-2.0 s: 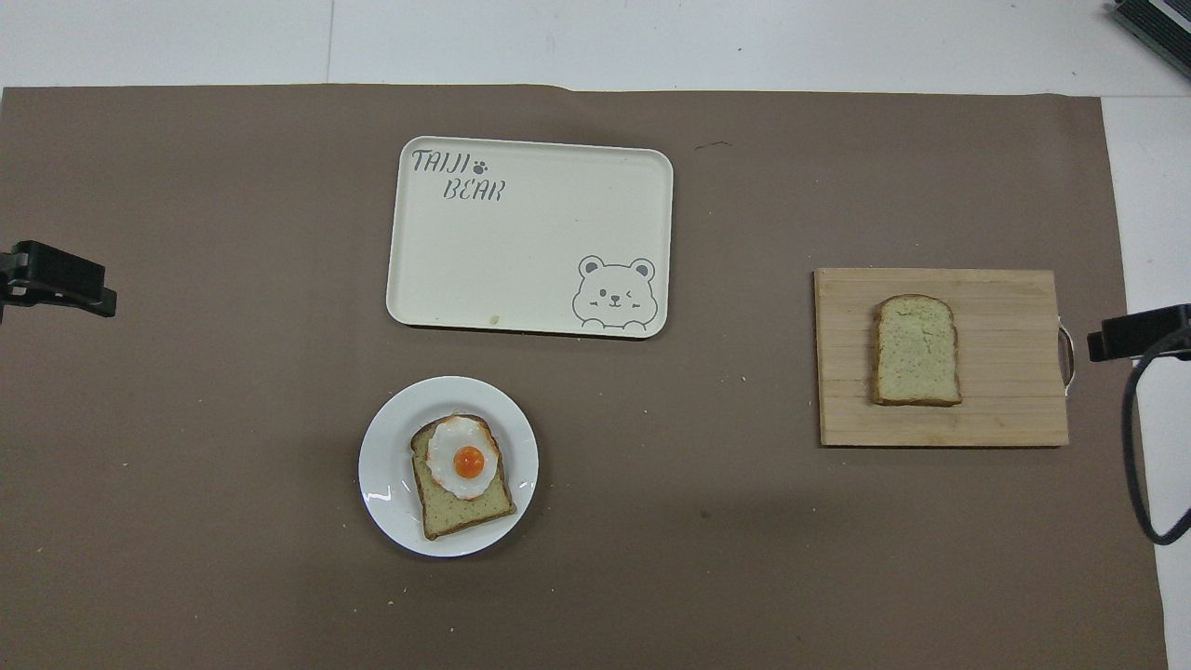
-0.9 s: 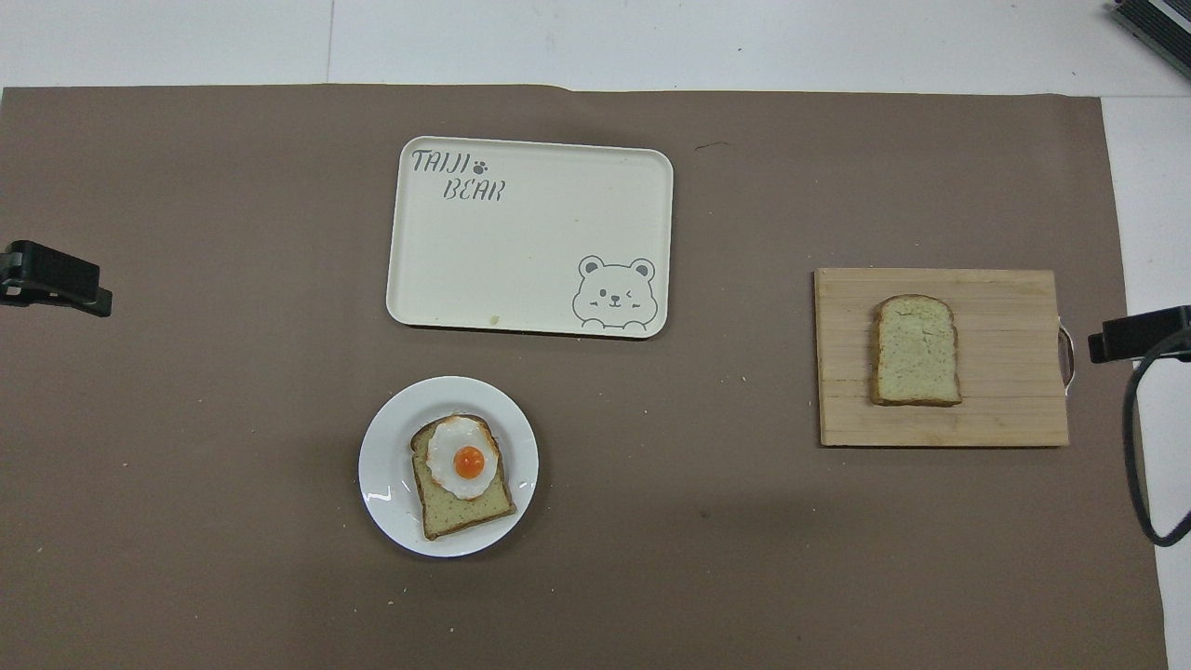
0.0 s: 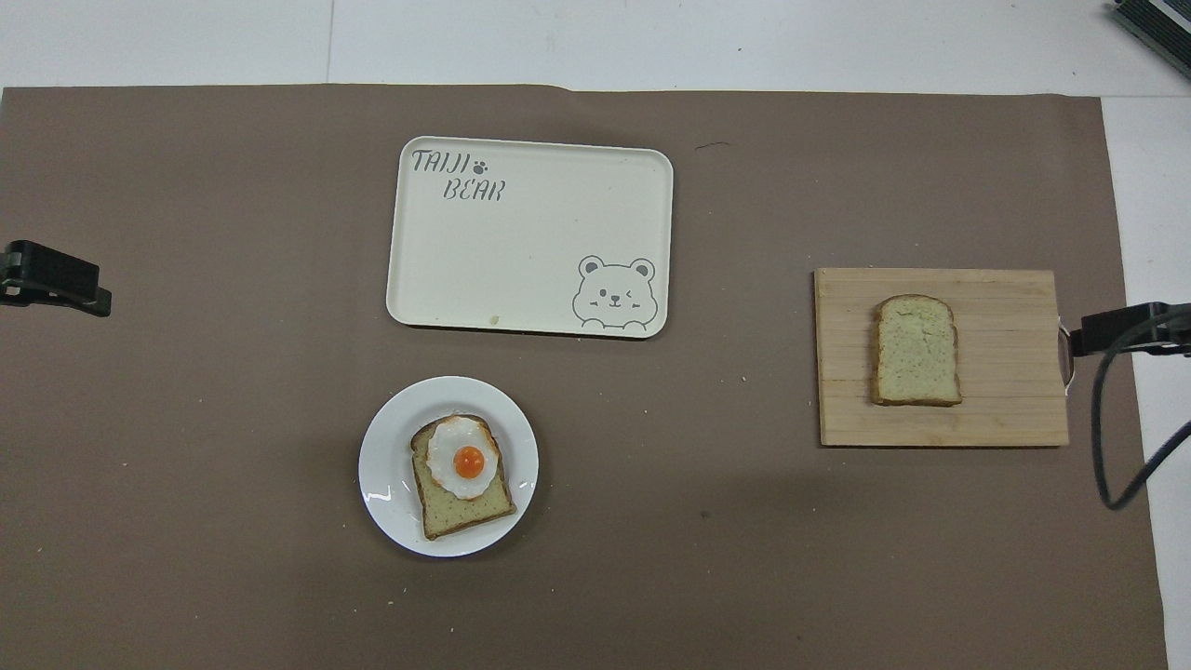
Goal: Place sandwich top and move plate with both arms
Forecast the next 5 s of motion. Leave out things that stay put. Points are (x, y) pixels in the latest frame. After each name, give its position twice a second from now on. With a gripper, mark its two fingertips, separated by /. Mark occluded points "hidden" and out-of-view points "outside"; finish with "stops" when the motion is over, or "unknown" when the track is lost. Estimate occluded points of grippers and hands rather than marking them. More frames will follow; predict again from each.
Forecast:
plain bread slice: (916, 350) (916, 350) (916, 350) (916, 350) (916, 350) (916, 350) (914, 350) (910, 349) (903, 346) (909, 358) (871, 370)
robot's right gripper: (1188, 344)/(1082, 344) (1120, 345)/(1028, 344) (1055, 346)/(977, 343) (1010, 347)/(942, 346) (982, 345)/(921, 345) (975, 349)/(917, 348) (953, 350)/(923, 349) (943, 349)/(941, 349) (940, 341)/(937, 341) (954, 346)/(951, 346) (917, 358)/(915, 358)

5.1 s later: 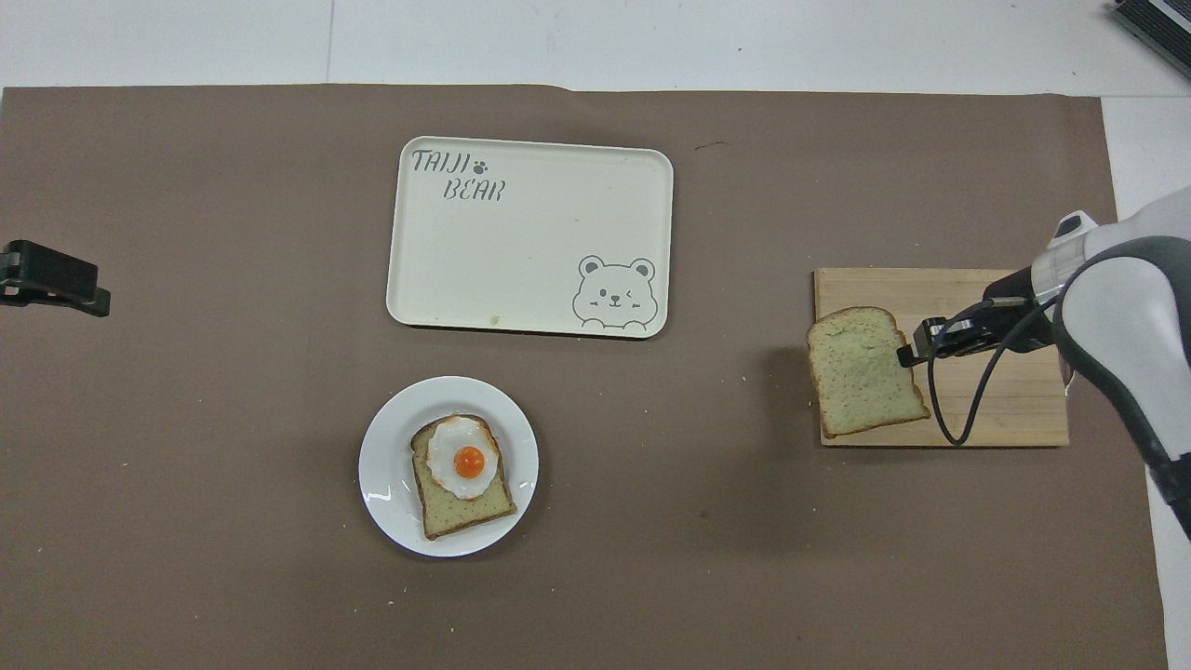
plain bread slice: (863, 372) (736, 390) (600, 421) (514, 452) (455, 479) (452, 466) stops
robot's right gripper: (905, 358)/(903, 358) (778, 376)/(776, 376) (632, 411)/(629, 411) (532, 450)/(529, 450) (483, 479)/(480, 479) (487, 459)/(484, 459) (524, 441)/(474, 436) (635, 356)/(570, 343) (777, 322)/(706, 312) (930, 327)/(847, 318) (1080, 352)/(984, 348)

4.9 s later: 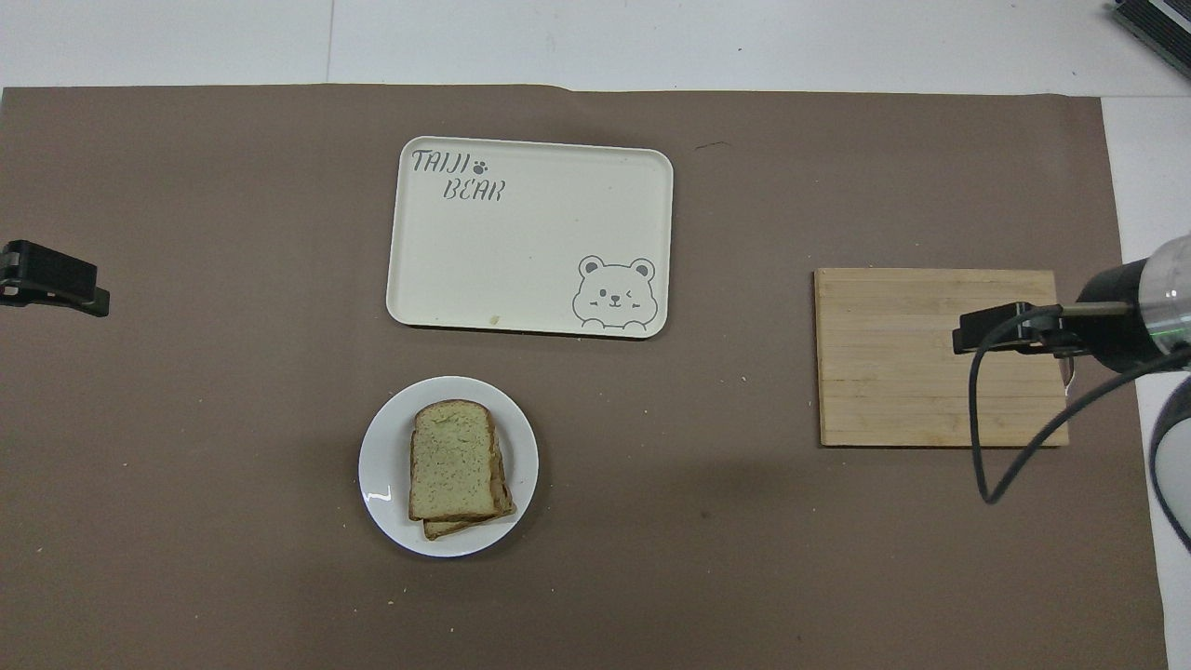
plain bread slice: (454, 462) (454, 462) (454, 462) (454, 462) (454, 462) (454, 462) (454, 462) (456, 462) (464, 484) (462, 446) (451, 359)
white round plate: (449, 465) (449, 465) (449, 465) (449, 465) (449, 465) (449, 465) (449, 466) (449, 467) (454, 467) (451, 432) (440, 349)
bread slice with fried egg: (462, 476) (462, 476) (462, 476) (462, 476) (462, 476) (462, 476) (462, 476) (463, 476) (467, 483) (465, 449) (457, 369)
robot's left gripper: (93, 303)/outside (94, 302)/outside (146, 322)/(50, 334) (252, 376)/(184, 376) (319, 436)/(272, 427) (345, 473)/(311, 464) (364, 480)/(342, 476) (394, 481)/(384, 479) (396, 477)/(393, 477) (391, 446)/(389, 446) (376, 371)/(374, 372)
robot's right gripper: (1056, 346)/(962, 342) (1164, 364)/(1058, 359) (1169, 351)/(1063, 354) stops

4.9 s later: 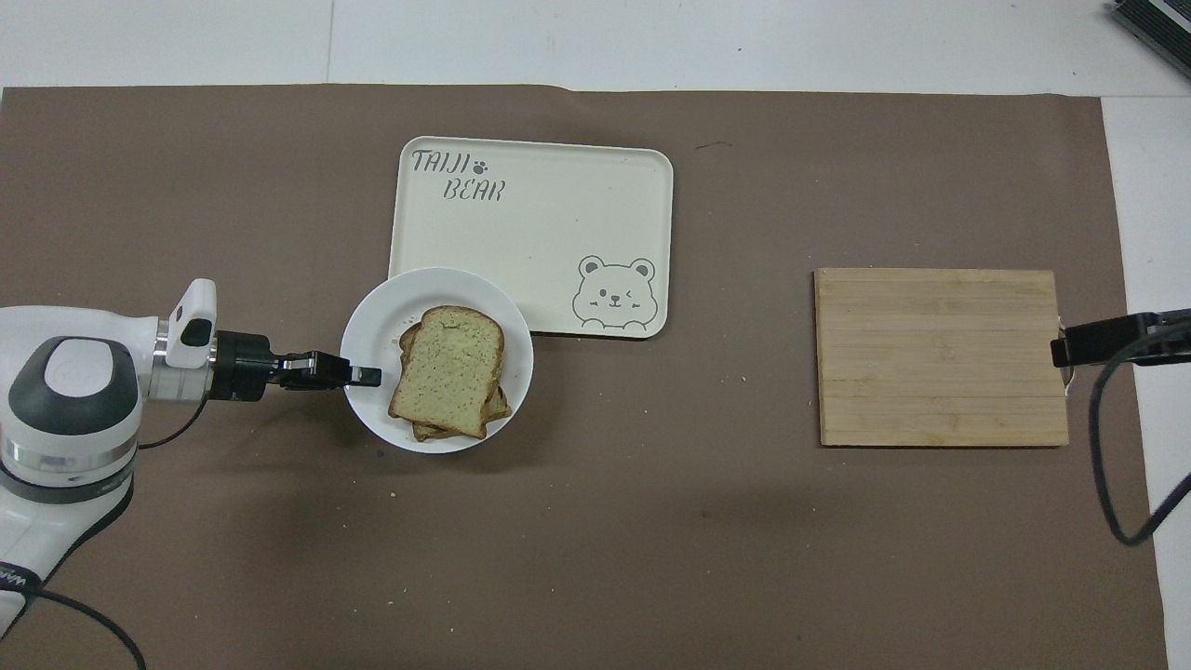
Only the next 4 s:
plain bread slice: (449, 370) (474, 278) (513, 250) (540, 229) stops
white round plate: (437, 359) (459, 273) (496, 248) (523, 229) stops
bread slice with fried egg: (454, 380) (476, 291) (512, 263) (540, 240) stops
robot's left gripper: (376, 383)/(374, 384) (396, 294)/(394, 295) (451, 258)/(449, 260) (470, 249)/(464, 255) (403, 206)/(375, 237) (346, 177)/(308, 211) (271, 217)/(204, 234) (170, 278)/(74, 284) (110, 297)/outside

